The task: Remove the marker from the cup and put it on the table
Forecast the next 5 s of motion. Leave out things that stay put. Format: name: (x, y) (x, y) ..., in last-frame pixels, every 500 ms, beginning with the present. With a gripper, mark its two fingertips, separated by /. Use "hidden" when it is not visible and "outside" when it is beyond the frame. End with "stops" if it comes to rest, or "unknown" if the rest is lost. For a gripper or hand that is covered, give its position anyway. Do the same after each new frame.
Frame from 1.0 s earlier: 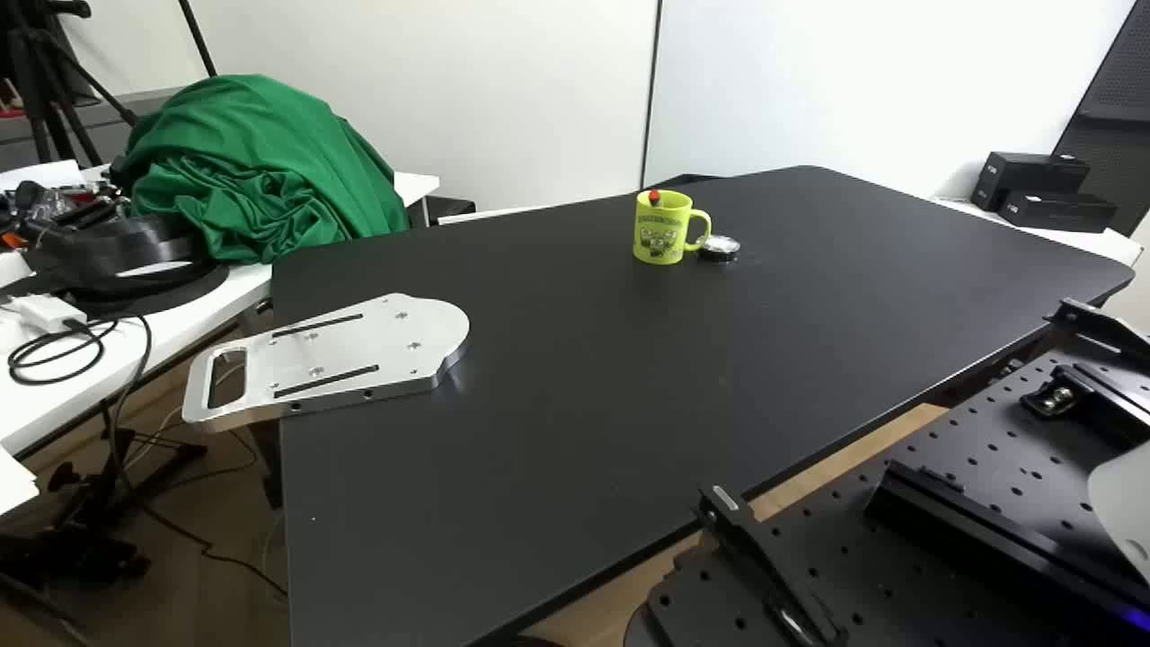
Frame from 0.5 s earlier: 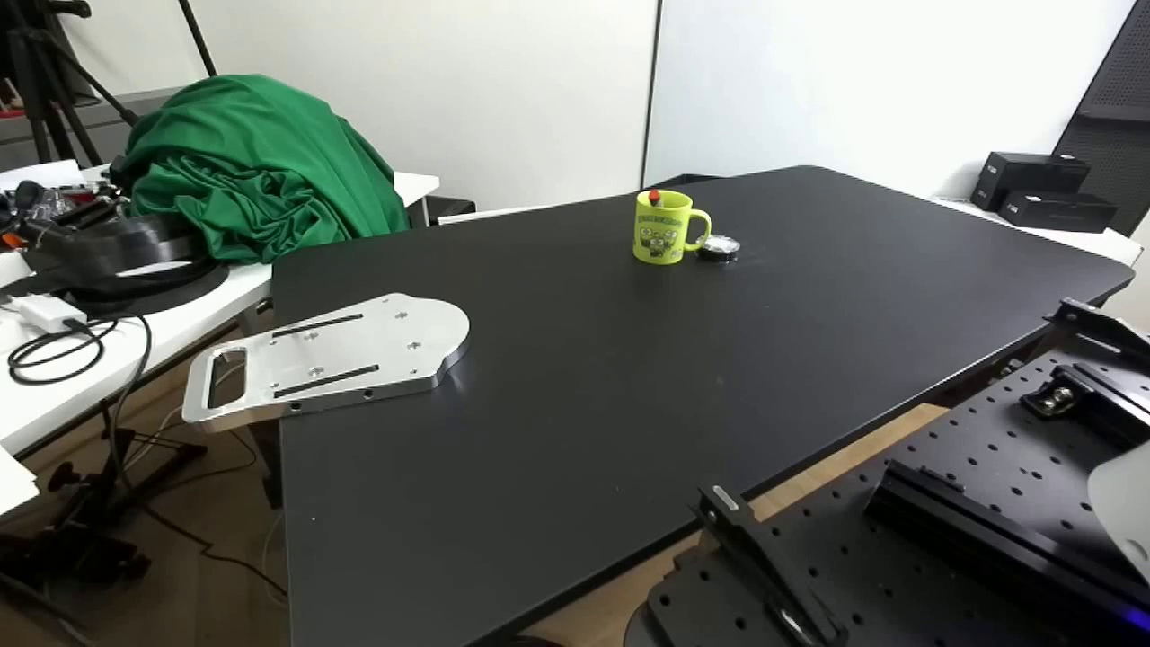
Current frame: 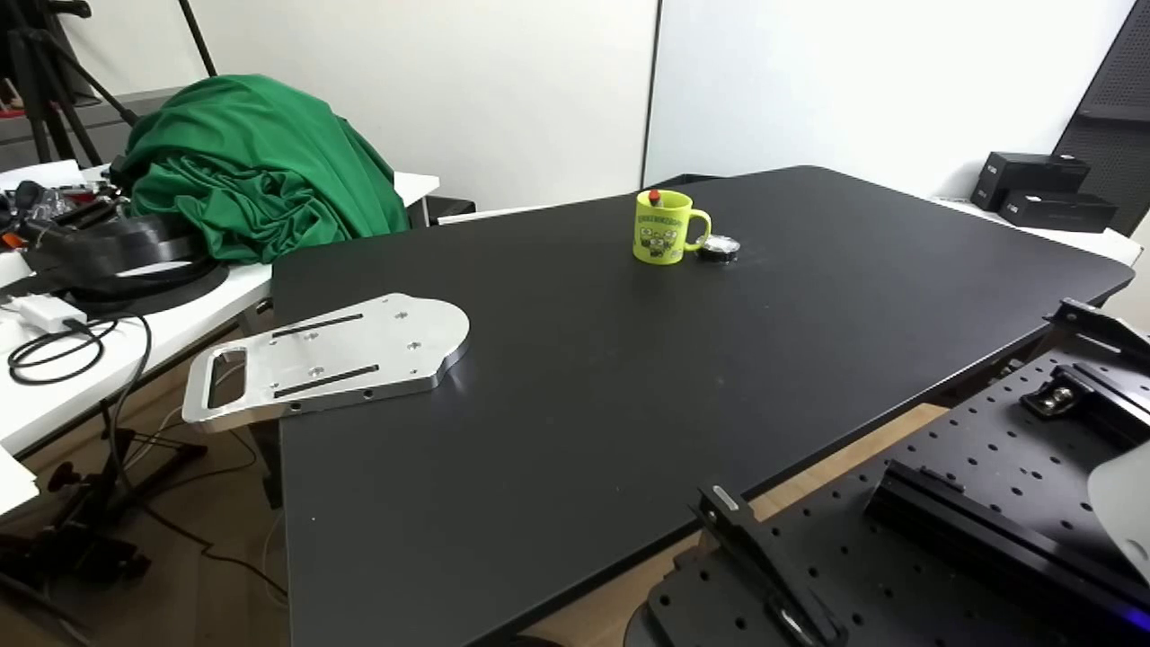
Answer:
grey marker with red cap: (659, 225) (659, 225) (659, 225) (659, 225) (659, 225) (659, 225) (659, 225) (659, 224) (656, 218) (650, 208) (621, 143)
gripper: outside outside (686, 19)/(654, 60) (663, 88)/(637, 129) (654, 128)/(628, 168) (661, 156)/(634, 194) (666, 173)/(639, 210) (660, 186)/(643, 209) (651, 190)/(645, 199) (640, 172)/(631, 180) (612, 105)/(602, 111)

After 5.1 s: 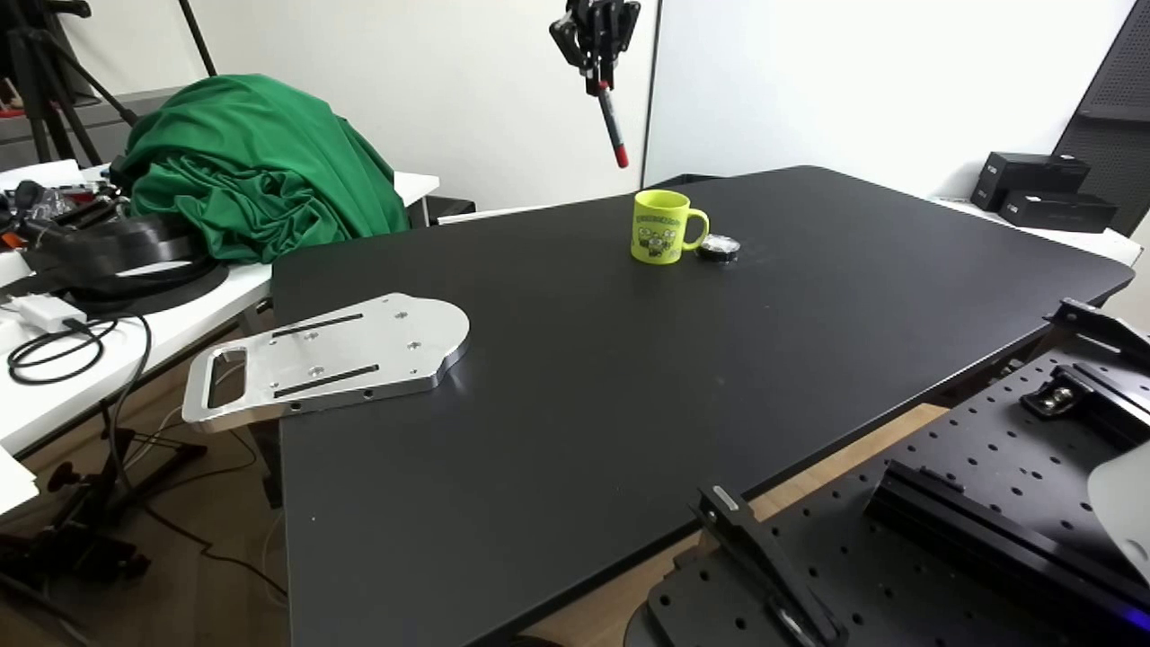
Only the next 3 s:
grey marker with red cap: (613, 126) (580, 144) (562, 216) (571, 278) (584, 311) (583, 319) (580, 321)
gripper: (605, 87)/(594, 92) (565, 90)/(552, 92) (533, 166)/(519, 170) (549, 241)/(536, 246) (567, 282)/(555, 288) (543, 285)/(530, 290) (547, 290)/(528, 298)

